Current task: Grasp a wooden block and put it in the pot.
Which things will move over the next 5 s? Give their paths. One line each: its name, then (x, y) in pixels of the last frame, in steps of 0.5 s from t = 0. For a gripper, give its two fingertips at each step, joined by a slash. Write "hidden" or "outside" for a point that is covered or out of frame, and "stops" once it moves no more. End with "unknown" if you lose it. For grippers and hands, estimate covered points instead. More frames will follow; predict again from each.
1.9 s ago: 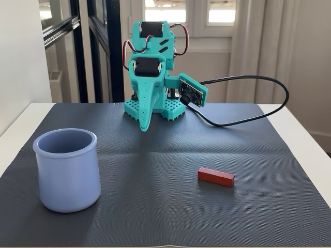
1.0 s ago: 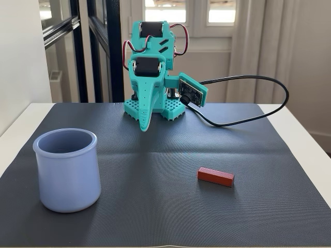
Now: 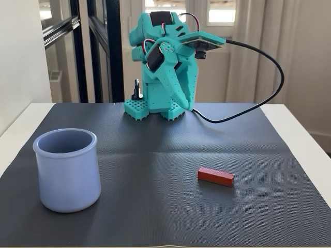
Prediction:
red wooden block: (216, 177) (216, 177) (216, 177) (216, 177) (216, 177) (216, 177) (216, 177) (214, 167) (213, 157) (212, 147) (135, 106)
gripper: (187, 110)/(187, 110) (188, 122)/(188, 122) (192, 119)/(192, 119) (219, 139)/(219, 139) (226, 157)/(226, 157) (223, 163)/(223, 165) (220, 173)/(219, 176) (212, 178)/(210, 182) (213, 178)/(211, 180) (208, 148)/(206, 149) (131, 105)/(127, 103)

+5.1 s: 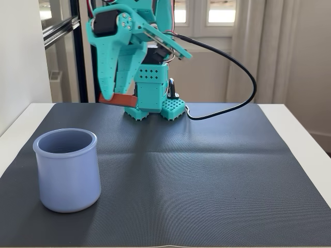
red wooden block: (118, 100) (78, 101) (80, 116) (69, 114) (65, 142) hidden hidden hidden hidden hidden hidden
gripper: (114, 103)/(109, 101) (76, 106)/(71, 103) (77, 119)/(72, 117) (67, 117)/(61, 115) (68, 117)/(58, 114) (81, 114)/(80, 114) (122, 80)/(122, 80) (139, 118)/(139, 118) (139, 129)/(138, 129) stops

